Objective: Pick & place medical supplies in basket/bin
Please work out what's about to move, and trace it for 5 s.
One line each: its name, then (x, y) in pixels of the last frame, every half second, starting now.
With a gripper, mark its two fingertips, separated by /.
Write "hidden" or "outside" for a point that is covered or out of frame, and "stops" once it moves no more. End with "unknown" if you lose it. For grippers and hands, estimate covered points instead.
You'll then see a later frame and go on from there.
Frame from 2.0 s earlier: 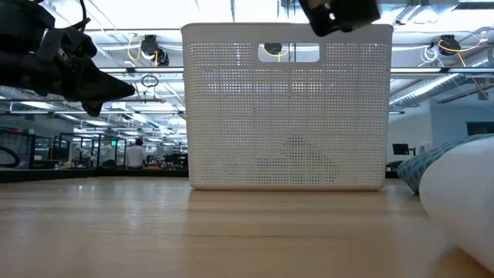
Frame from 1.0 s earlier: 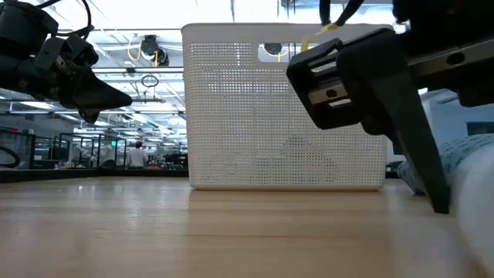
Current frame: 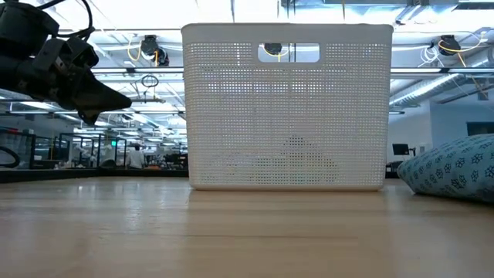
white plastic bottle: hidden hidden hidden (391, 8) (388, 4) hidden (281, 53) hidden hidden hidden hidden
robot's left gripper: (132, 105)/(131, 103) (132, 105)/(131, 103) (133, 106)/(132, 104) (135, 105)/(134, 104) (136, 103)/(135, 102) (137, 97)/(136, 96) (137, 98)/(136, 97) (136, 102)/(135, 101) (135, 106)/(134, 106) stops
robot's right gripper: outside outside outside outside outside outside (283, 87)/(280, 85) (291, 144)/(285, 143) (297, 153)/(290, 152) (295, 136)/(287, 131) (300, 0)/(300, 1)

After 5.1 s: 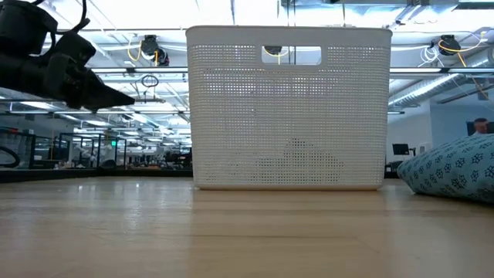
robot's left gripper: (135, 104)/(135, 103) (139, 85)/(139, 85) (138, 80)/(138, 80) (139, 80)/(139, 80) (137, 64)/(137, 64) (129, 55)/(129, 55) (120, 67)/(120, 67) (121, 73)/(120, 73) stops
robot's right gripper: outside (372, 5)/(372, 5) (385, 33)/(385, 33) (384, 41)/(384, 41) (384, 44)/(383, 44) (394, 29)/(394, 29) (390, 60)/(390, 60) (395, 52)/(395, 52) stops

